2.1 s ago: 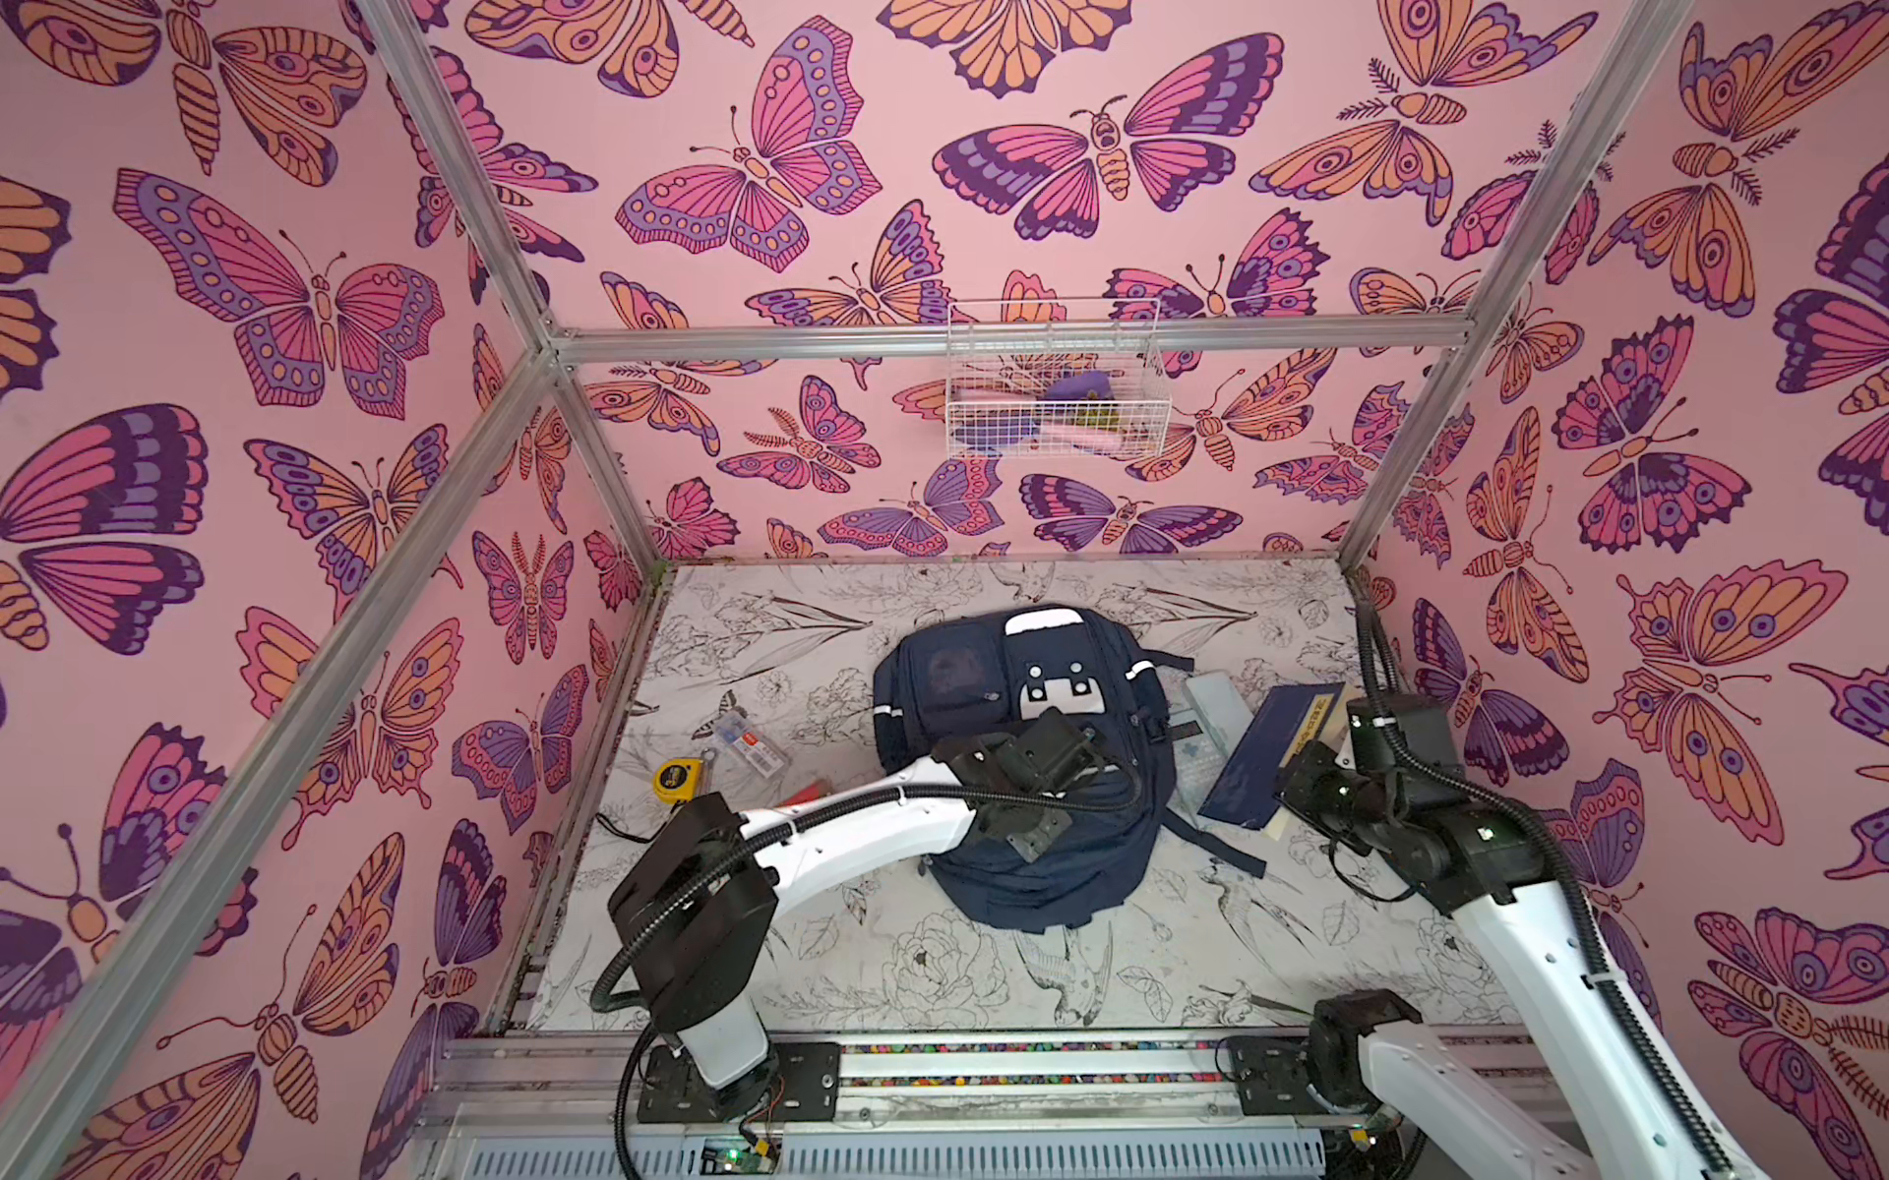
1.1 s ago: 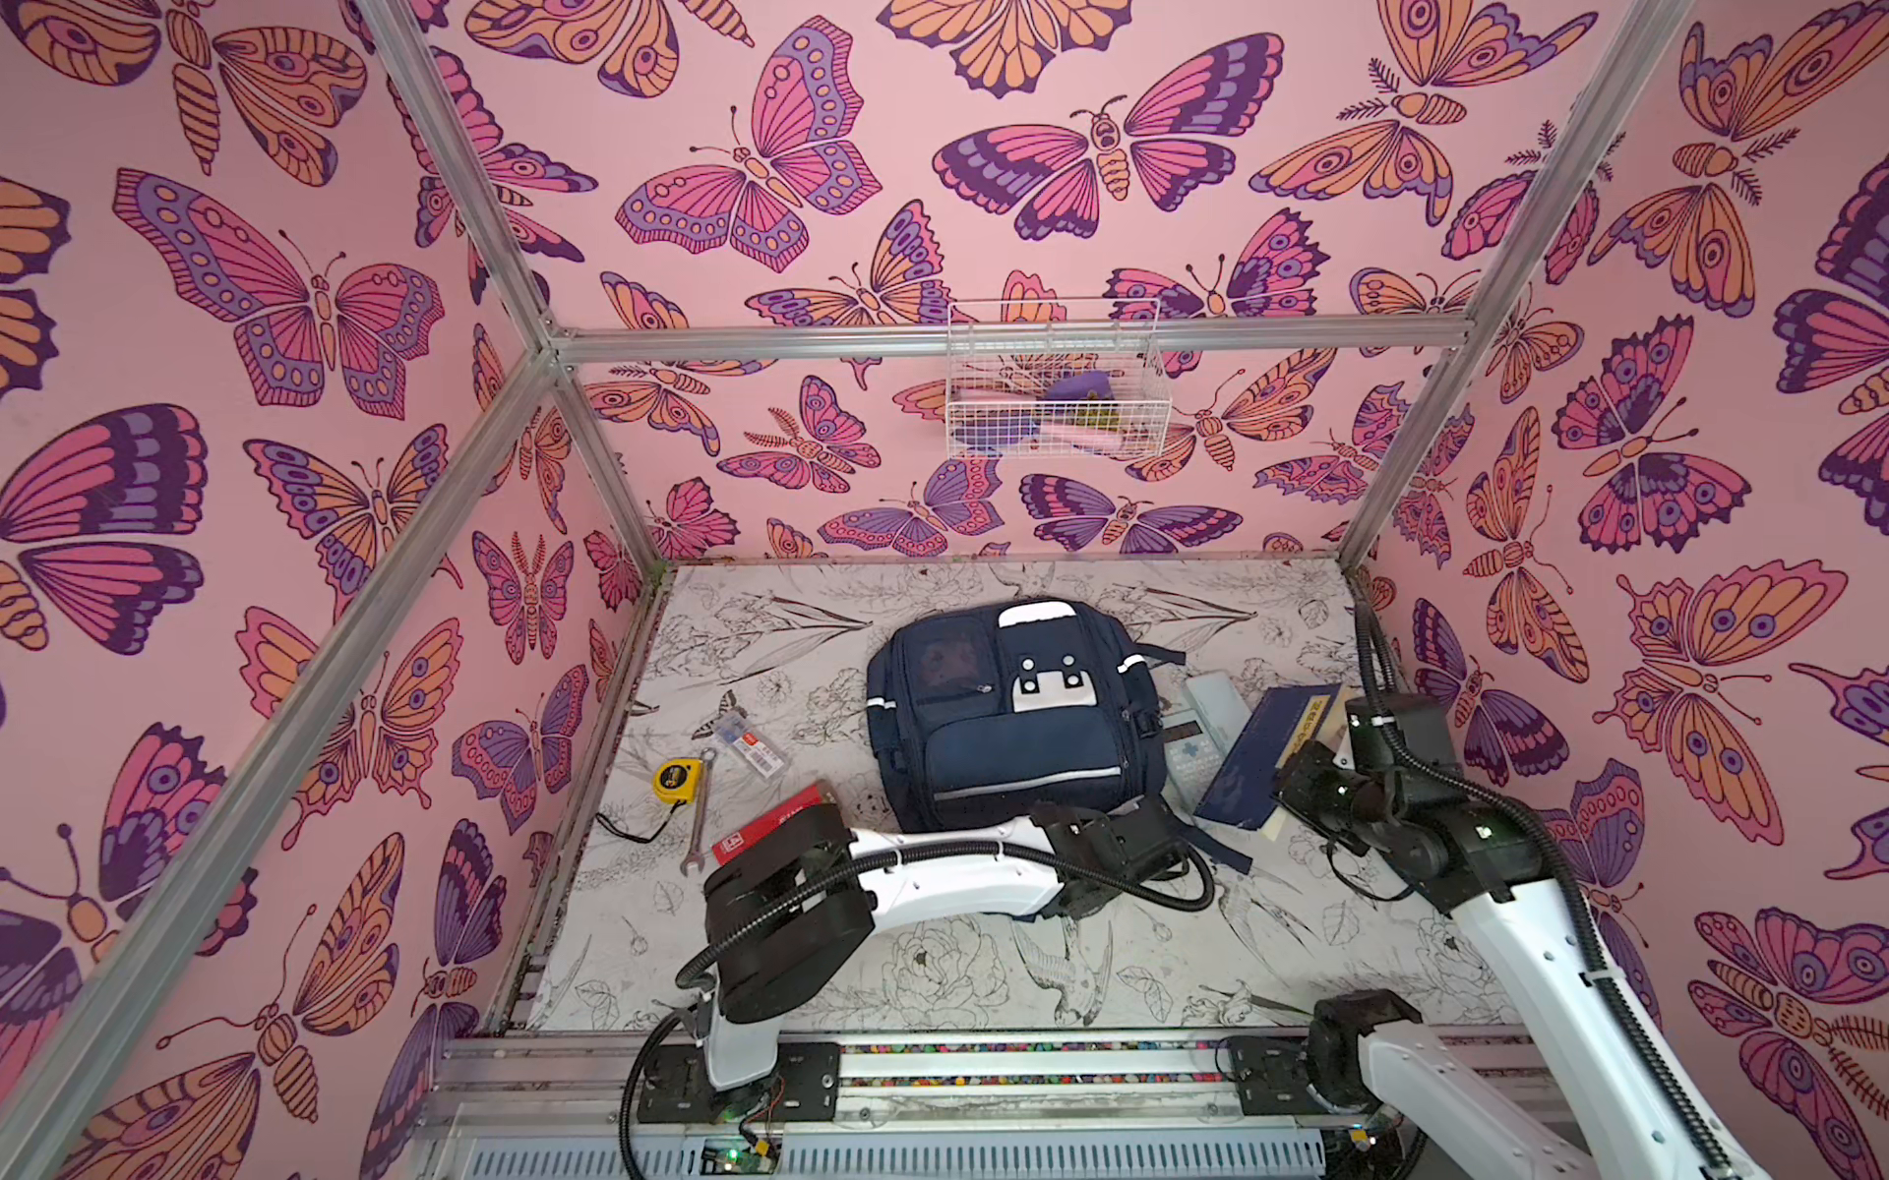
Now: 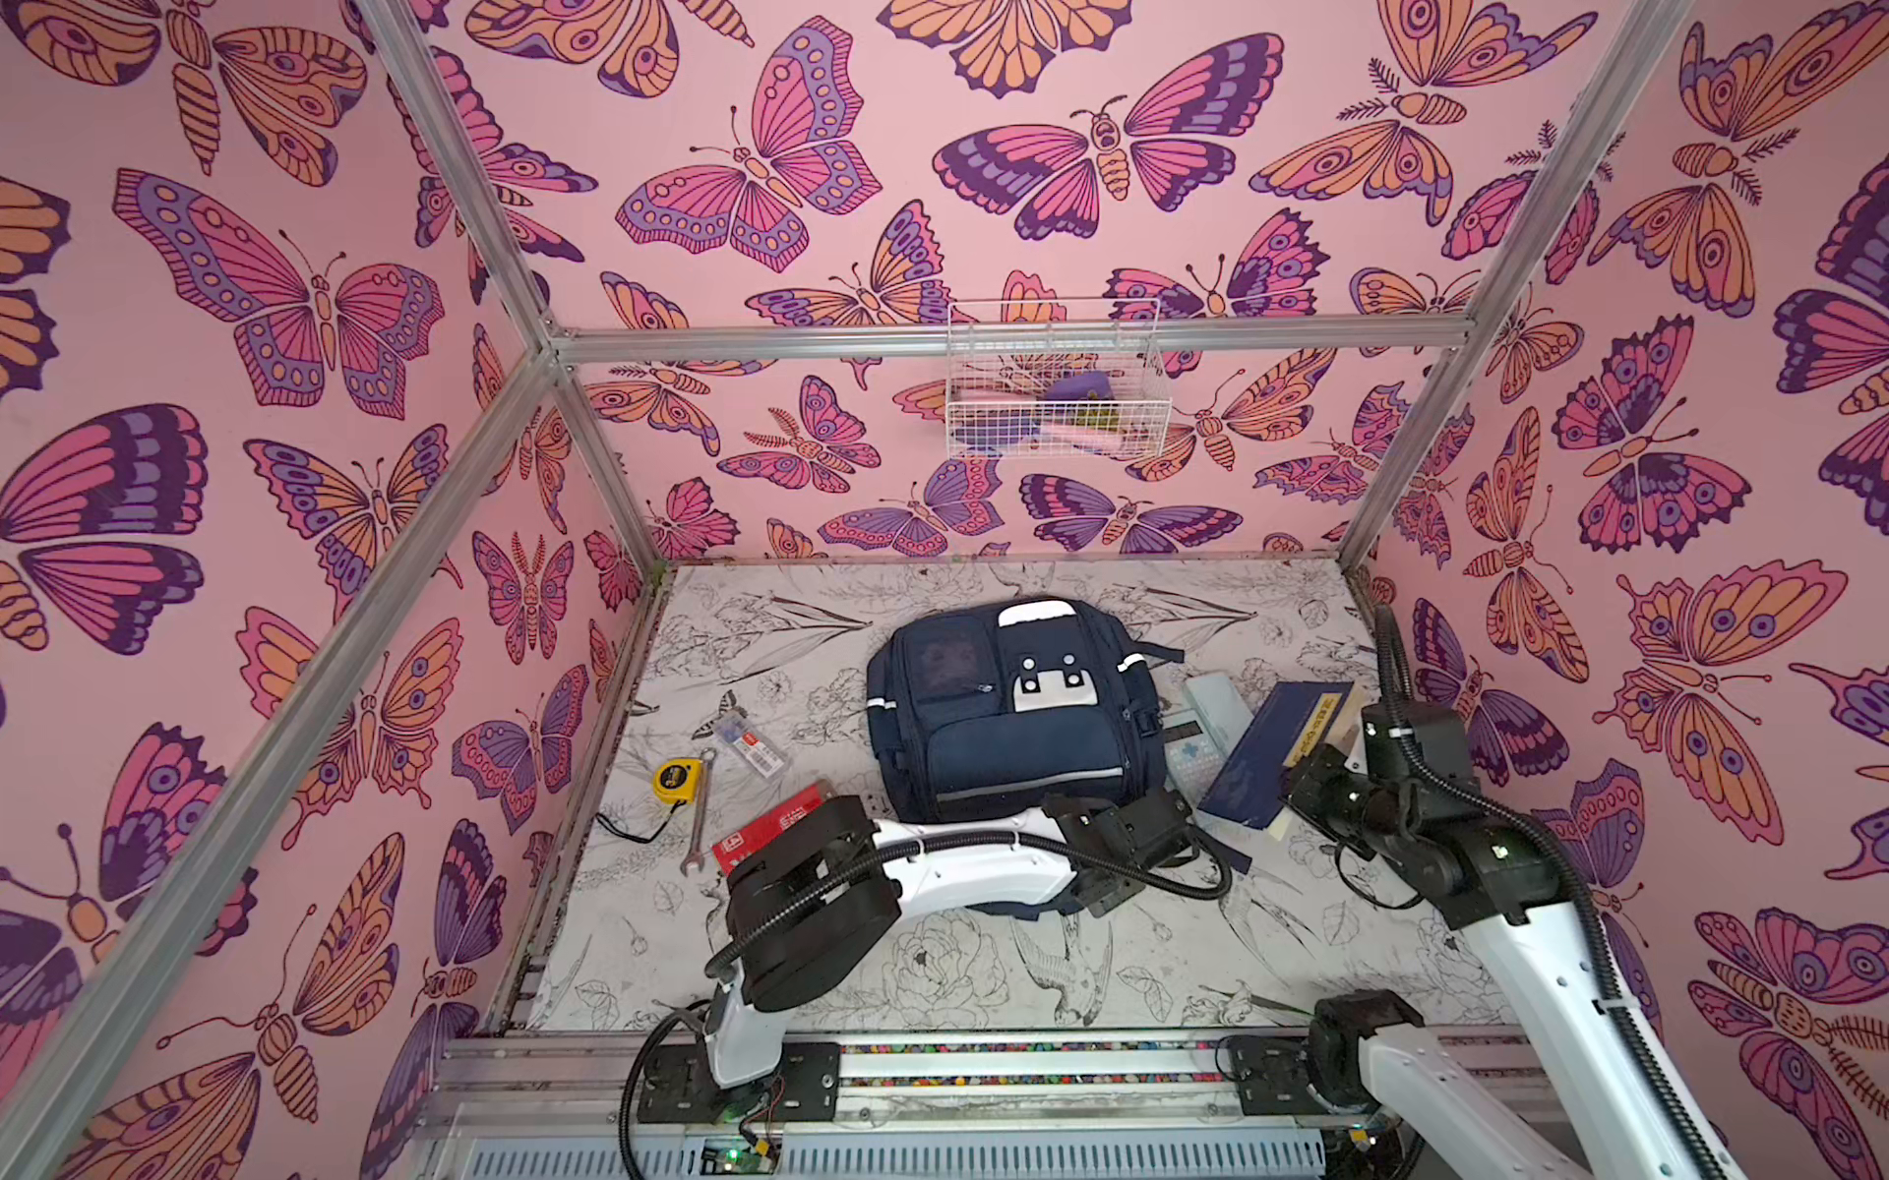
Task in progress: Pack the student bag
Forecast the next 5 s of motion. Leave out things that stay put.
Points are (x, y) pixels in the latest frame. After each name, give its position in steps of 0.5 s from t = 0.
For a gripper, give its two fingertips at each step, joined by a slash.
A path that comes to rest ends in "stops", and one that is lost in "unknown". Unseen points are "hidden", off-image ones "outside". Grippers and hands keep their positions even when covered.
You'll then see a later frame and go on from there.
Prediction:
blue book with yellow label: (1281, 755) (1287, 755) (1224, 765) (1142, 804) (1098, 823) (1074, 791) hidden hidden hidden hidden hidden
robot's left gripper: (1092, 842)/(1111, 873) (1105, 826)/(1107, 828) (1060, 747)/(1063, 749) (1068, 743)/(1070, 744) (1083, 745)/(1085, 746) (1088, 746)/(1091, 747) (1061, 738)/(1085, 744) (972, 742)/(1014, 733) (914, 841)/(950, 820) (944, 852)/(961, 834) (952, 846)/(966, 828)
robot's right gripper: (1282, 775)/(1288, 780) (1285, 774)/(1292, 779) (1231, 759)/(1237, 763) (1146, 843)/(1150, 845) (1113, 849)/(1118, 852) (1054, 789)/(1059, 792) (1039, 782)/(1072, 803) (1138, 823)/(1172, 841) (1132, 842)/(1175, 848) (1055, 854)/(1098, 846) (1016, 861)/(1058, 847)

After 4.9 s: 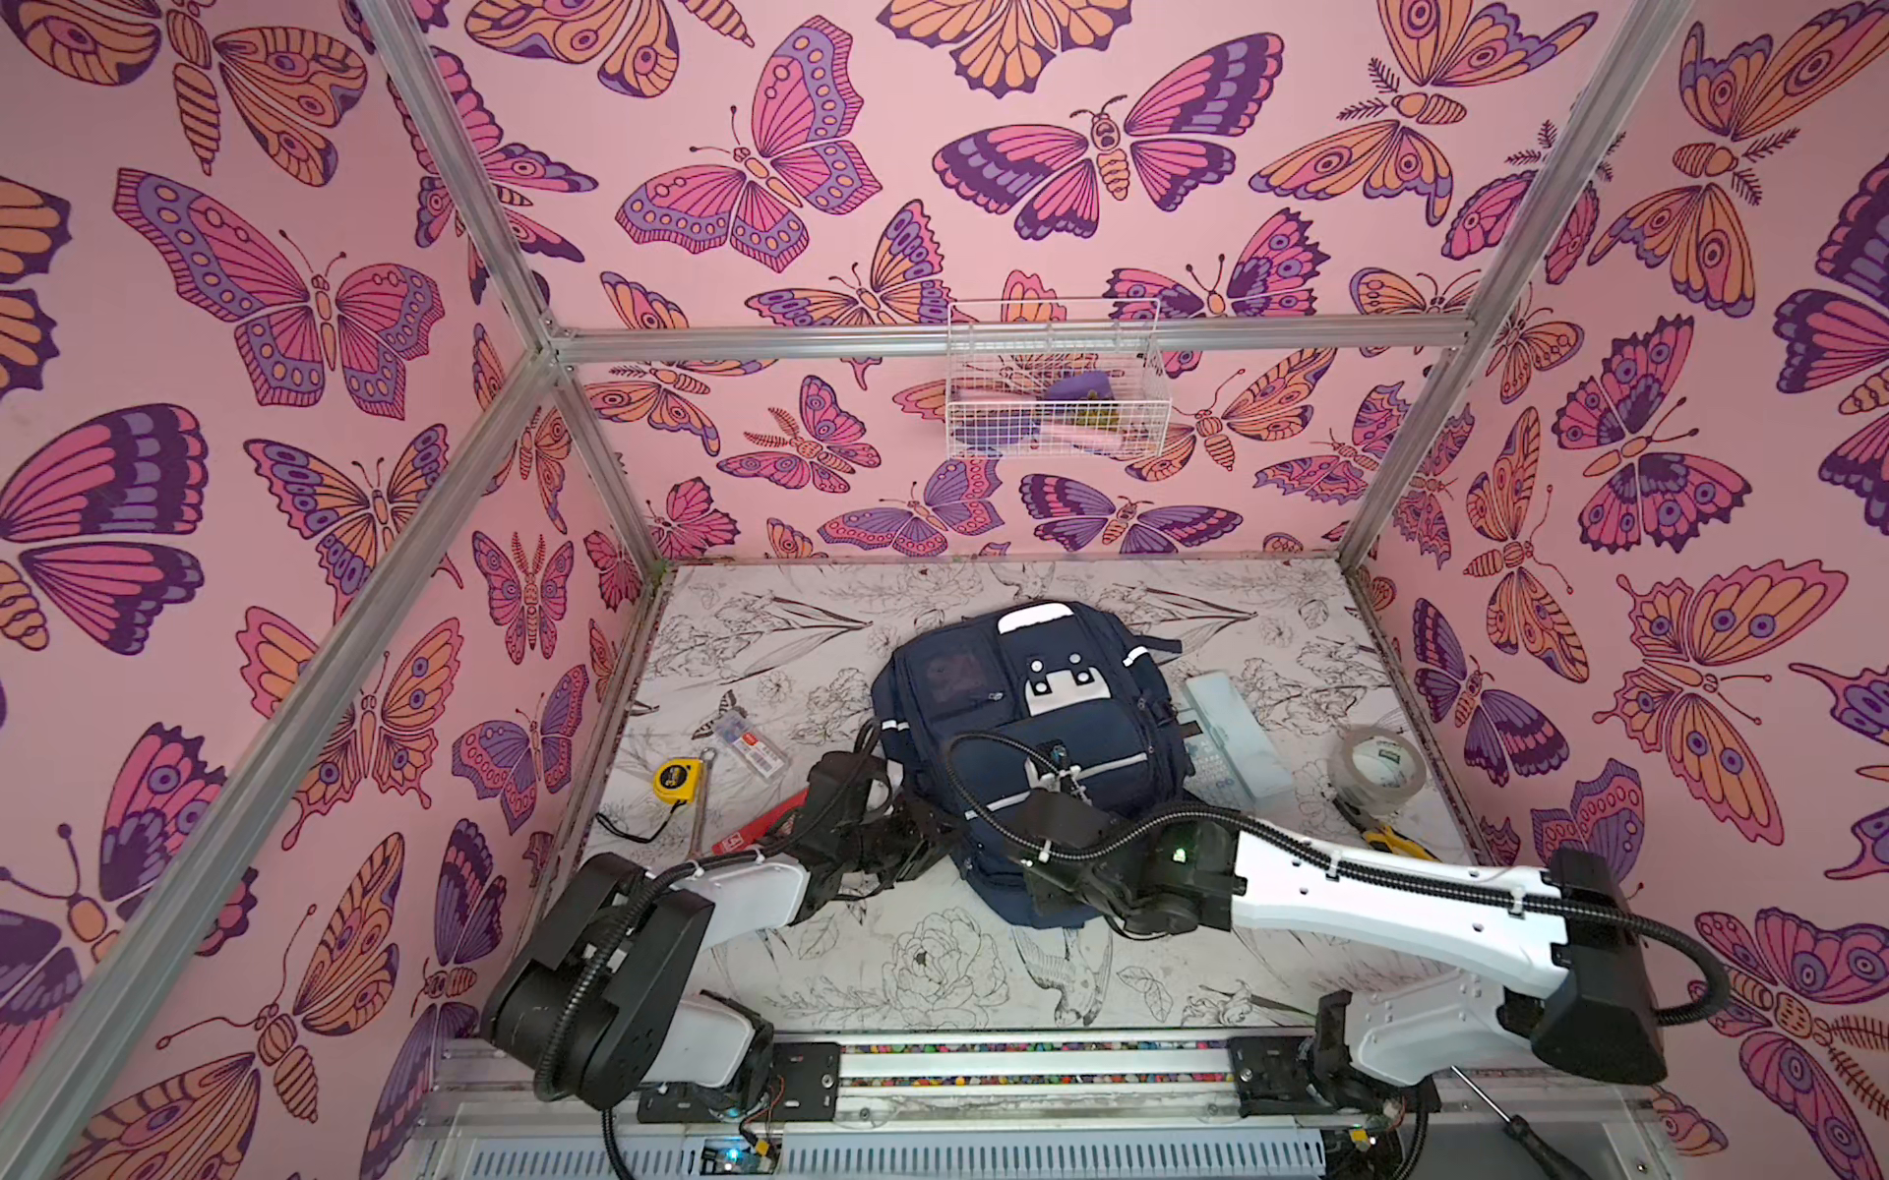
navy backpack: (1030, 758) (1033, 755) (1045, 723) (1042, 724) (1039, 725) (1036, 726) (1031, 735) stops
robot's left gripper: (957, 842)/(967, 829) (954, 844)/(958, 839) (971, 788)/(971, 786) (965, 788)/(966, 787) (977, 793)/(978, 792) (977, 798)/(978, 797) (963, 799)/(964, 798) stops
robot's right gripper: (1022, 860)/(1064, 847) (1009, 872)/(1048, 858) (964, 877)/(978, 872) (968, 831)/(1000, 827) (994, 820)/(1017, 820) (1007, 824)/(1012, 824) (1051, 862)/(1055, 863) (1075, 855)/(1115, 861) (1072, 870)/(1108, 867) (1063, 871)/(1090, 869) (1073, 882)/(1077, 882)

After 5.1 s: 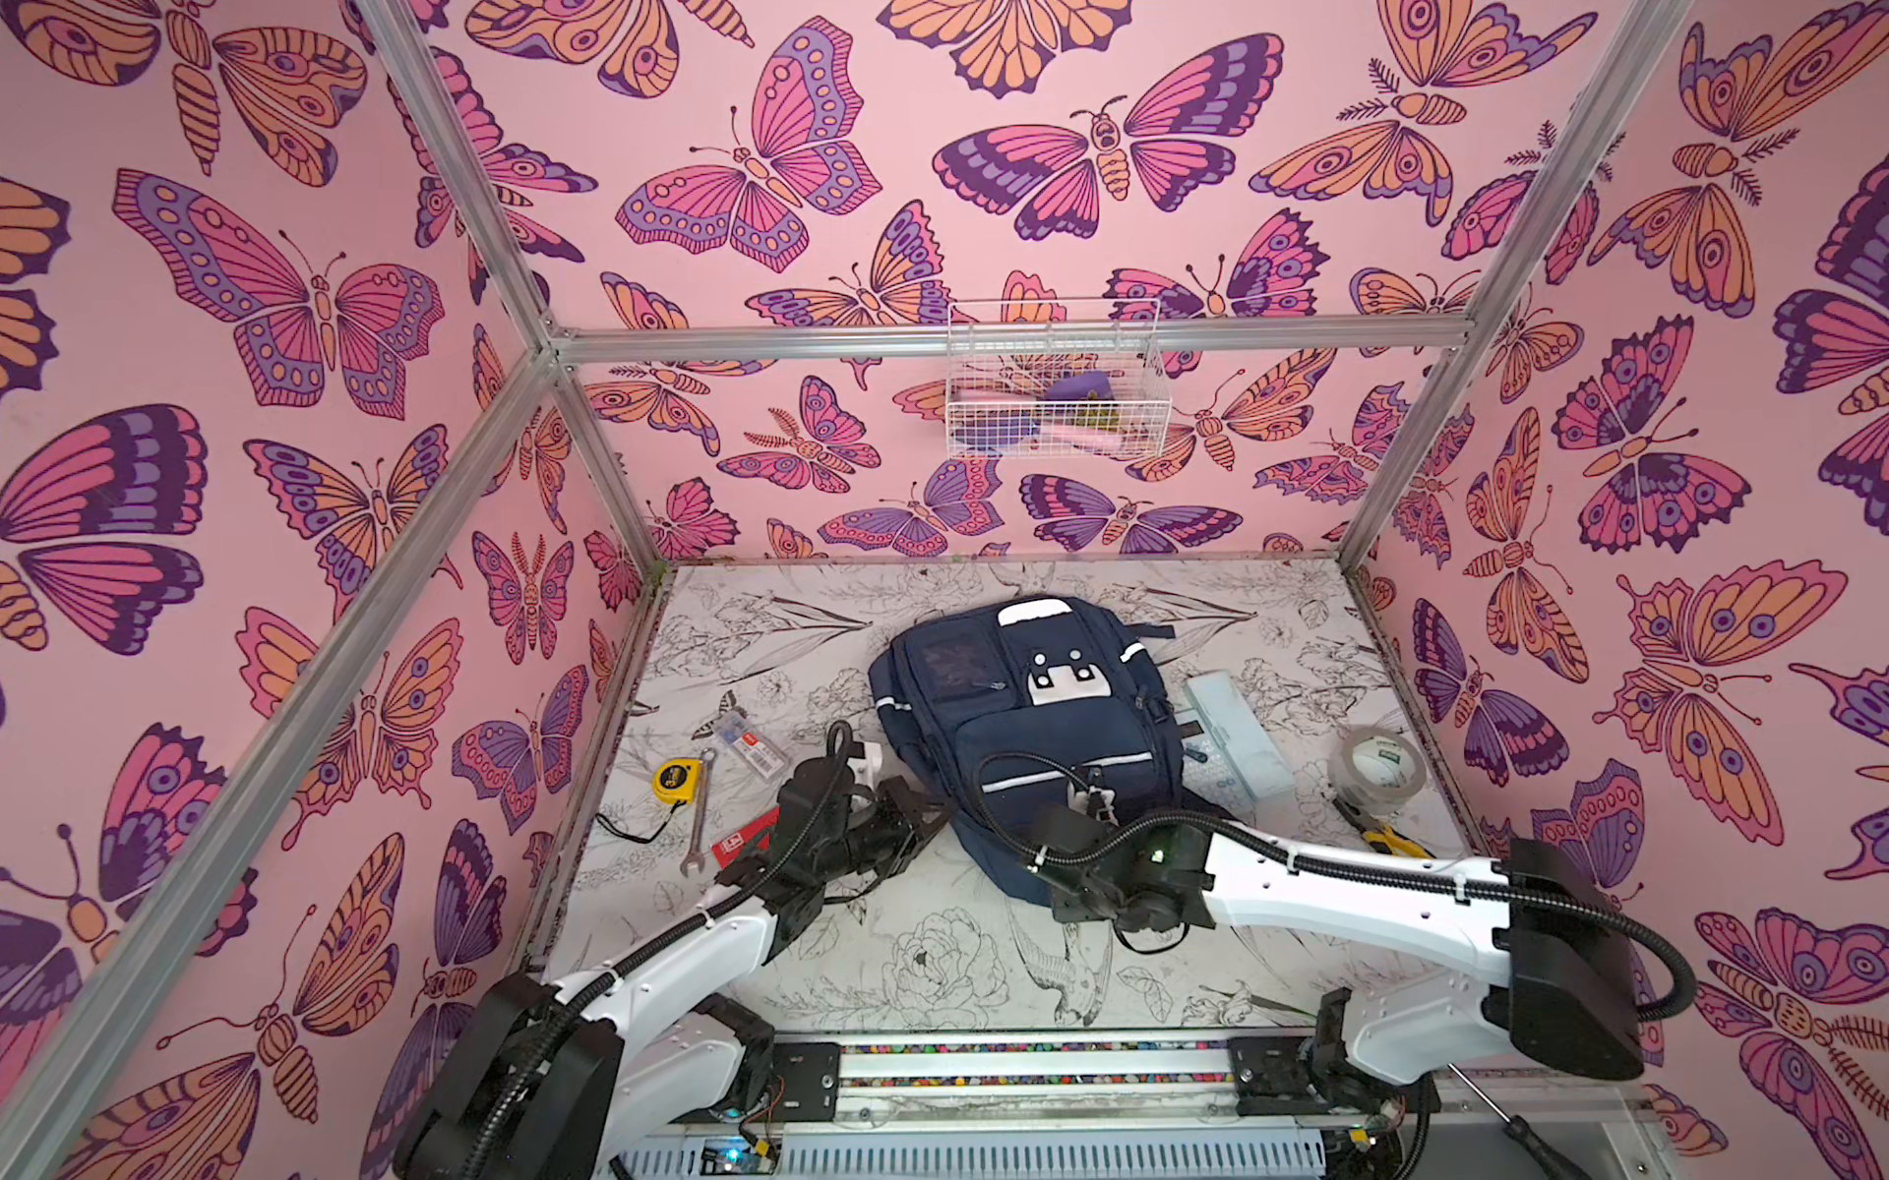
navy backpack: (1024, 746) (1015, 752) (997, 753) (995, 758) (995, 758) (995, 758) (995, 764) (983, 764) stops
robot's left gripper: (953, 806)/(954, 805) (922, 812)/(923, 810) (870, 785)/(880, 774) (928, 825)/(969, 808) (962, 832)/(1013, 831) (986, 842)/(1028, 860) (1014, 862)/(1016, 863) (986, 848)/(989, 849) (985, 852)/(987, 854) (1012, 874)/(1042, 885) (920, 818)/(982, 819)
robot's right gripper: (1076, 883)/(1081, 882) (1099, 873)/(1104, 872) (1098, 862)/(1103, 861) (1060, 851)/(1065, 850) (1060, 856)/(1064, 855) (1054, 855)/(1058, 854) (1054, 853)/(1059, 852) (1101, 817)/(1105, 816) (1108, 796)/(1112, 795) (1120, 773)/(1164, 771) (1057, 803)/(1094, 813)

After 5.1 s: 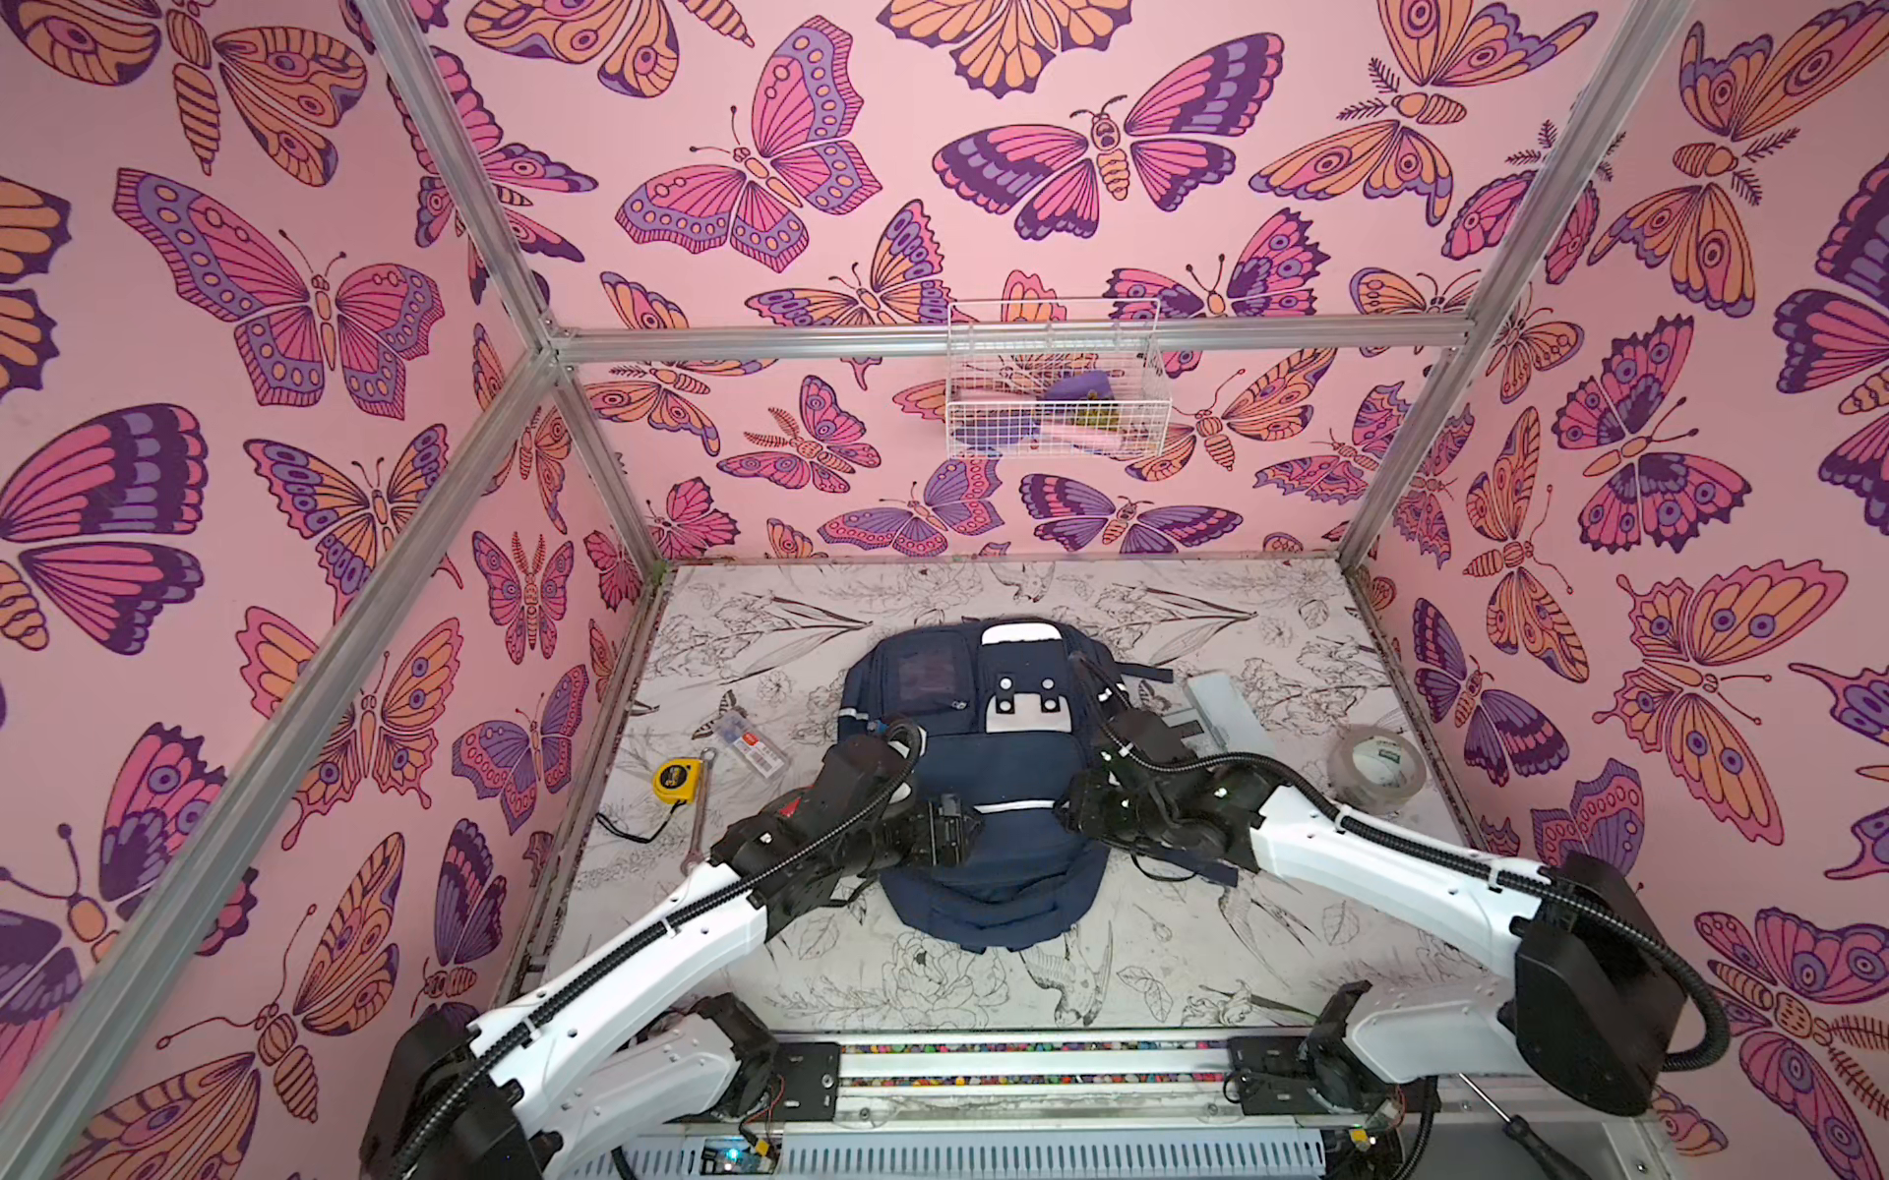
robot's left gripper: (923, 823)/(982, 821) (939, 832)/(996, 828) (955, 817)/(1022, 836) (958, 804)/(1017, 841) (985, 812)/(991, 816) (983, 798)/(987, 801) stops
robot's right gripper: (1054, 810)/(1089, 822) (1064, 820)/(1072, 825) (1053, 786)/(1057, 788) (1054, 785)/(1057, 788) (1055, 780)/(1058, 782) (1058, 750)/(1098, 766) (1125, 723)/(1151, 733) (1073, 698)/(1096, 711) (1076, 721)/(1087, 731) stops

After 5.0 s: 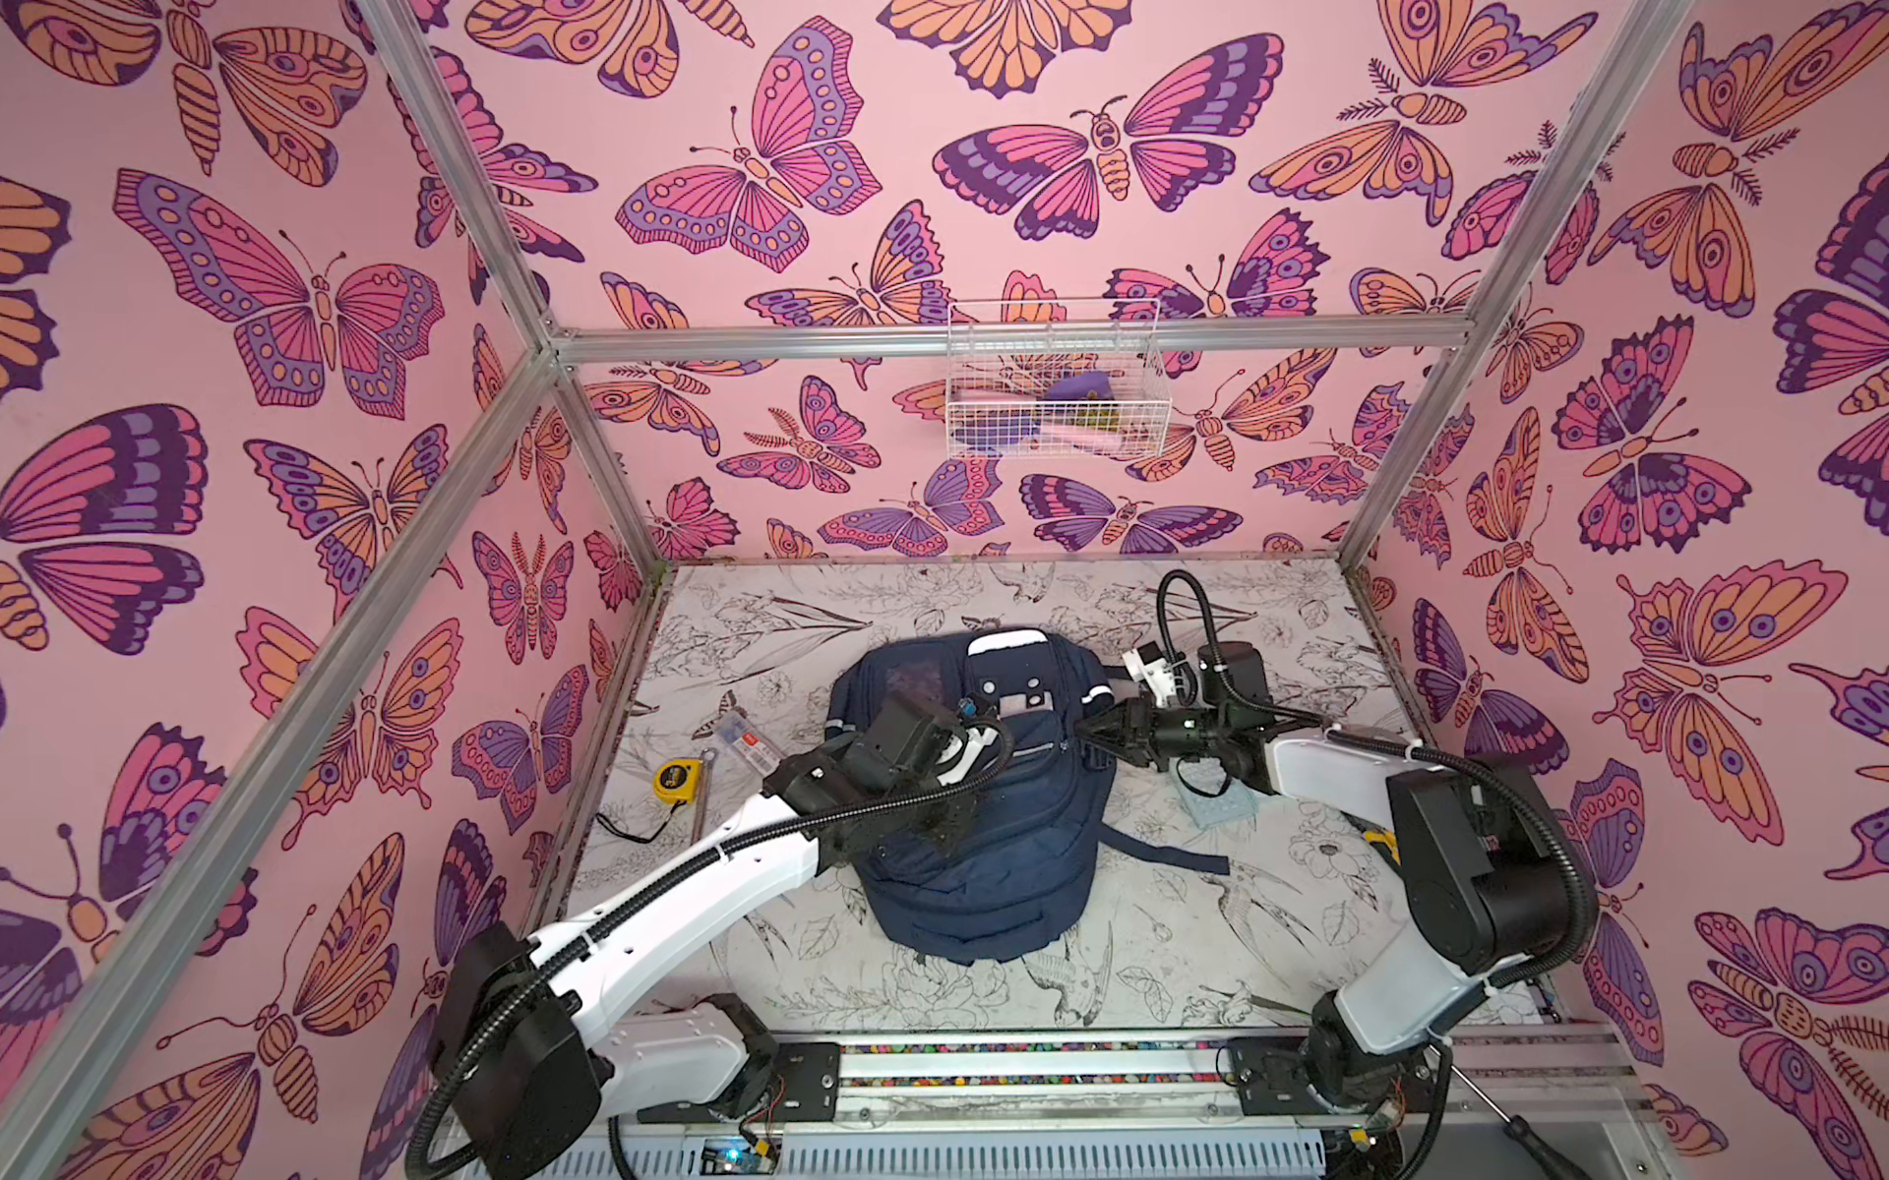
navy backpack: (971, 788) (968, 791) (968, 791) (968, 791) (974, 791) (1003, 794) (1001, 791) (998, 788) (1002, 790) (1014, 793) (1024, 794)
robot's left gripper: (971, 800)/(975, 803) (969, 801)/(972, 803) (968, 801)/(971, 803) (968, 801)/(971, 804) (969, 802)/(973, 805) (992, 808)/(996, 810) (984, 801)/(988, 802) (980, 809)/(983, 810) (992, 806)/(996, 807) (980, 790)/(1021, 795) (968, 804)/(1018, 826)
robot's right gripper: (1075, 732)/(1080, 737) (1070, 738)/(1078, 746) (1072, 746)/(1075, 749) (1078, 755)/(1080, 757) (1094, 753)/(1096, 754) (1104, 807)/(1108, 806) (1068, 829)/(1072, 828) (1049, 842)/(1053, 840) (1062, 842)/(1066, 839) (1023, 857)/(1027, 855) (1054, 859)/(1058, 857)

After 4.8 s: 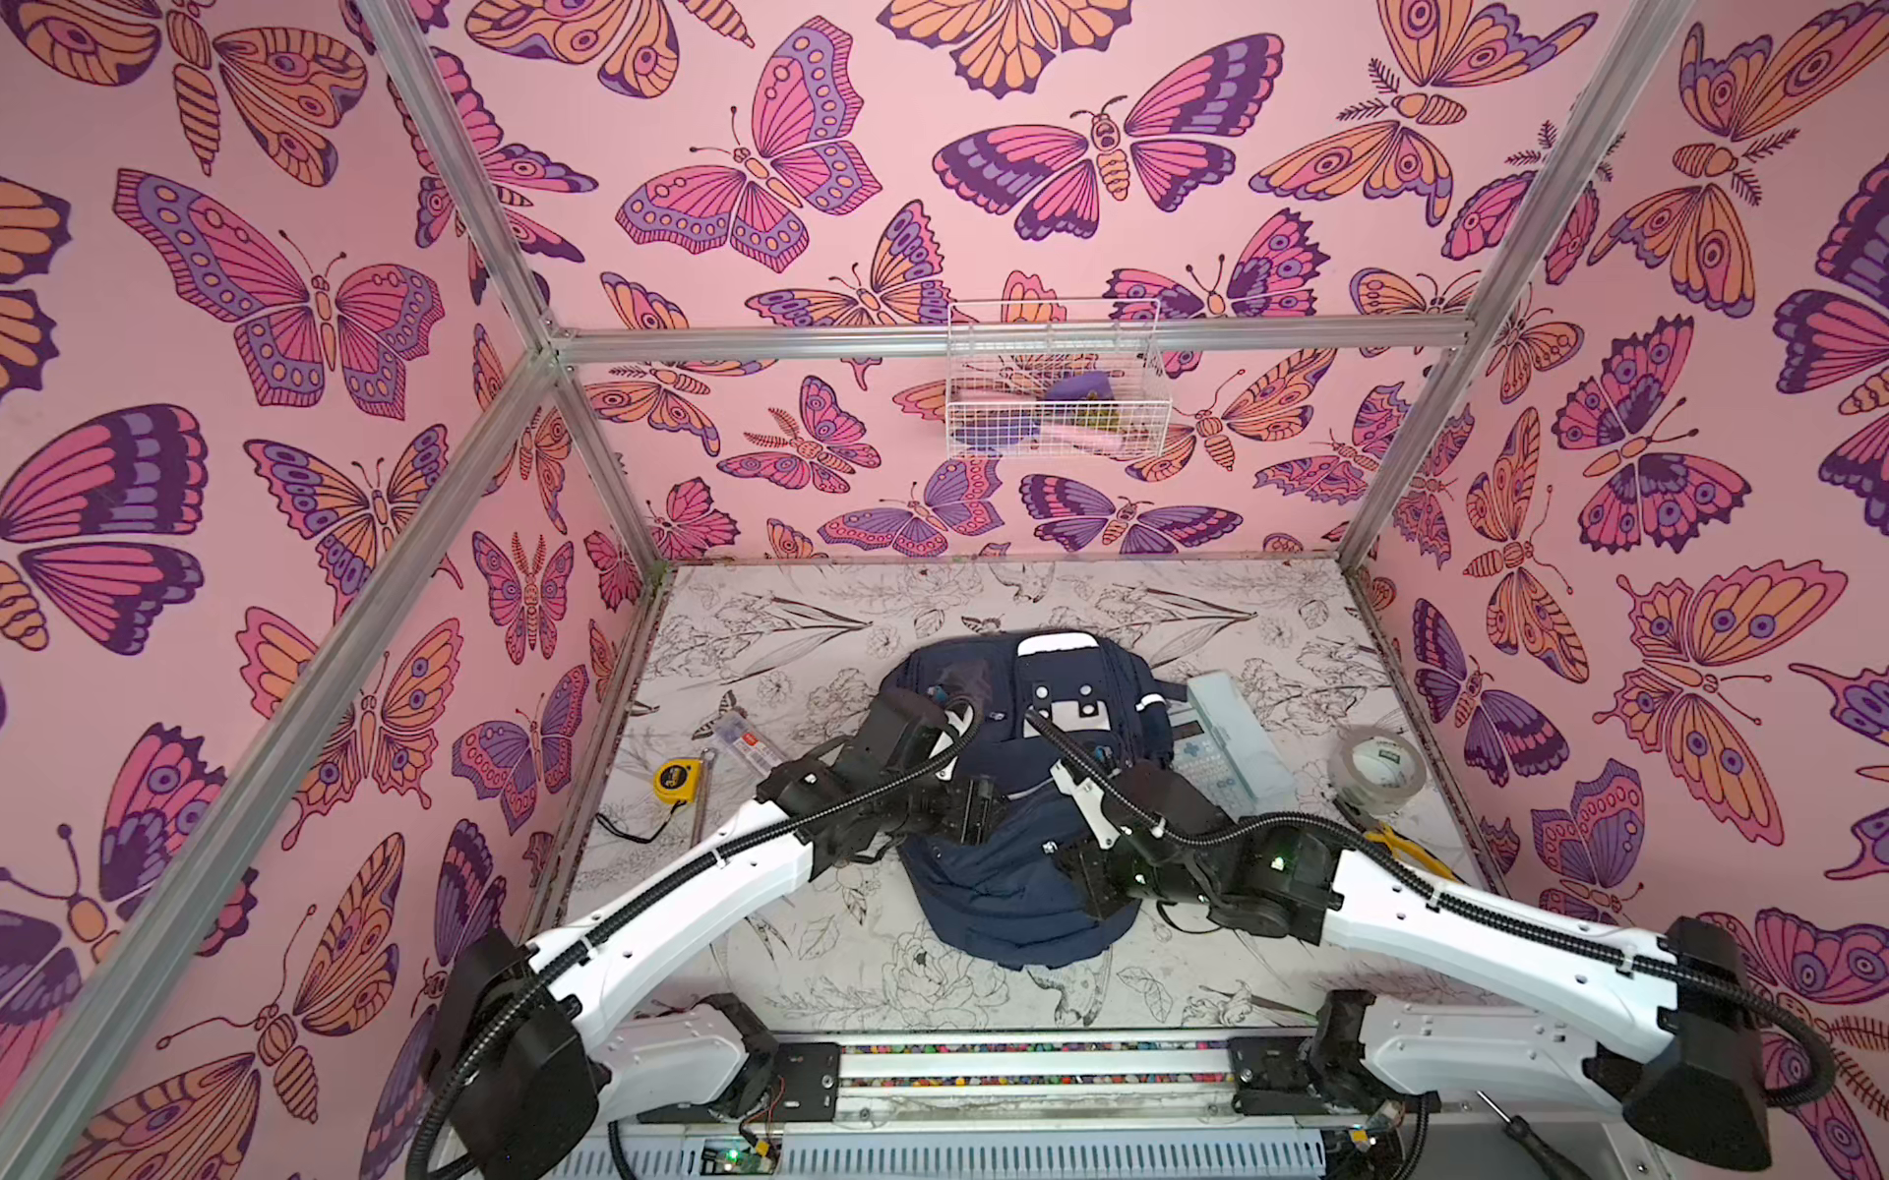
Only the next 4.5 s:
robot's left gripper: (961, 795)/(1009, 808) (978, 813)/(1019, 838) (1003, 795)/(1006, 797) (1016, 754)/(1019, 754) (1004, 771)/(1006, 771) (989, 793)/(991, 794) stops
robot's right gripper: (1054, 860)/(1057, 858) (1057, 861)/(1060, 859) (1048, 857)/(1051, 855) (997, 852)/(1000, 849) (1007, 836)/(1056, 811) (1188, 740)/(1258, 753) (1219, 744)/(1288, 763) (1231, 749)/(1295, 773) (1240, 762)/(1285, 782) (1183, 753)/(1232, 764)

